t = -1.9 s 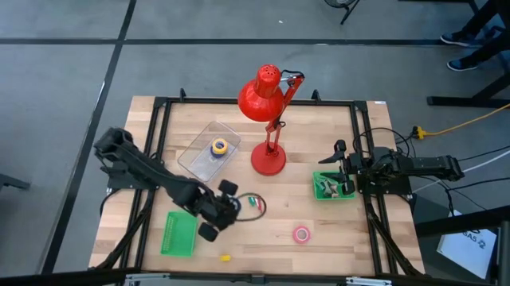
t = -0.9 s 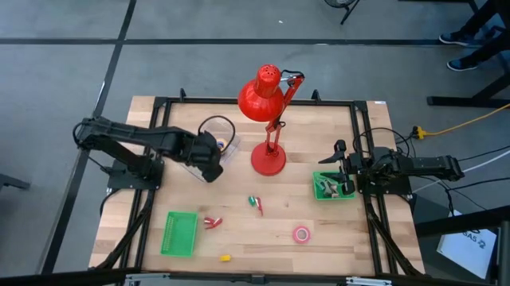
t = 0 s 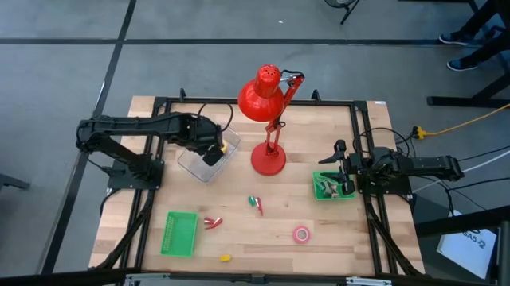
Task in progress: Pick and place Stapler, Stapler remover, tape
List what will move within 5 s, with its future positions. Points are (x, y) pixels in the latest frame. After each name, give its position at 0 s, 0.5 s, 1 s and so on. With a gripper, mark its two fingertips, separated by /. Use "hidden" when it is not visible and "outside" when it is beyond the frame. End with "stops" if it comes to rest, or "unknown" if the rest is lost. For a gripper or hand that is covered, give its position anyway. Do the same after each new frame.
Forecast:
robot's left gripper: (204, 143)/(206, 145) (205, 144)/(207, 145) (203, 147)/(205, 149) (207, 155)/(209, 157) (208, 161)/(209, 162) (208, 160)/(208, 162) (208, 160)/(208, 163) (207, 163)/(208, 165) (210, 165)/(211, 170) (211, 161)/(213, 167) (211, 153)/(214, 159)

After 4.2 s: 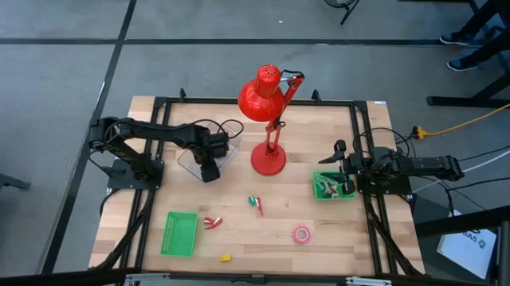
robot's left gripper: (210, 164)/(212, 170) (211, 157)/(214, 162) (209, 146)/(212, 151) (215, 139)/(217, 144) (221, 169)/(221, 173) (222, 177)/(222, 180) (241, 175)/(241, 177) (251, 165)/(252, 167) stops
robot's right gripper: (320, 174)/(318, 163) (320, 174)/(318, 163) (320, 174)/(318, 163) (320, 174)/(318, 163) (320, 174)/(318, 163) (319, 168)/(319, 157) (321, 166)/(319, 157) (320, 176)/(317, 166) (312, 186)/(309, 176) (317, 204)/(311, 194) (312, 206)/(306, 196)

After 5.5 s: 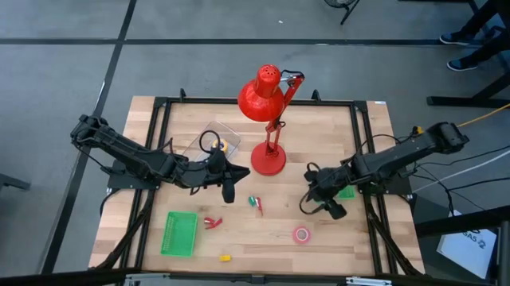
pink tape roll: (301, 234) (301, 234) (301, 234) (301, 234) (295, 222) (278, 192) (263, 163) (263, 154) (264, 156) (264, 156) (250, 151)
robot's left gripper: (249, 169)/(250, 171) (249, 170)/(250, 172) (249, 170)/(250, 172) (248, 170)/(249, 172) (243, 170)/(245, 174) (242, 165)/(243, 173) (253, 155)/(255, 164) (258, 149)/(260, 158) (257, 142)/(259, 149) (263, 147)/(265, 153) (262, 147)/(262, 149)
robot's right gripper: (313, 211)/(307, 202) (315, 231)/(306, 224) (312, 237)/(303, 231) (306, 239)/(300, 236) (297, 229)/(295, 227) (270, 193)/(269, 192) (264, 170)/(263, 169) (263, 164)/(262, 162) (263, 164)/(262, 162) (264, 167)/(263, 164) (265, 168)/(261, 159)

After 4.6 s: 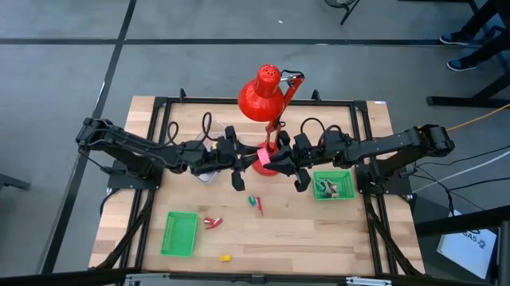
pink tape roll: (264, 156) (246, 150) (229, 143) (222, 143) (222, 143) (217, 147) (206, 163) (205, 162) hidden hidden hidden
robot's left gripper: (264, 148)/(264, 152) (259, 146)/(259, 148) (227, 139)/(228, 140) (220, 136)/(221, 138) (219, 136)/(220, 137) (214, 143)/(215, 144) (201, 158)/(202, 160) (201, 154)/(201, 156) (206, 156)/(207, 158) stops
robot's right gripper: (264, 166)/(263, 164) (265, 168)/(261, 159) (270, 165)/(263, 156) (287, 161)/(282, 150) (317, 165)/(315, 154) (323, 163)/(323, 152) (323, 169)/(321, 158) stops

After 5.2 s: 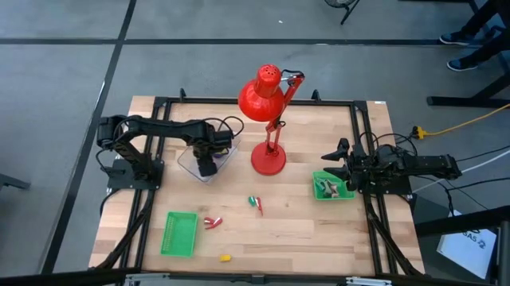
robot's left gripper: (204, 156)/(205, 161) (203, 152)/(205, 157) (217, 147)/(219, 152) (224, 168)/(224, 173) (224, 195)/(223, 200) (216, 227)/(216, 232) (208, 230)/(209, 235) (210, 226)/(212, 230) (219, 229)/(219, 229) (218, 227)/(219, 229) (218, 218)/(218, 226)

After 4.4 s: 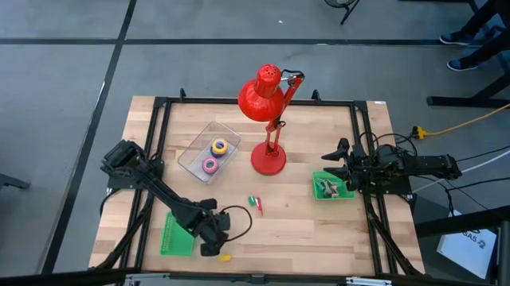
robot's left gripper: (218, 229)/(218, 230) (217, 220)/(217, 227) (220, 216)/(221, 222) (220, 222)/(220, 224) (226, 218)/(227, 220) (188, 238)/(189, 241) (179, 227)/(181, 230) (177, 227)/(179, 230) (177, 224)/(181, 230) (199, 207)/(201, 214) (222, 188)/(225, 193)

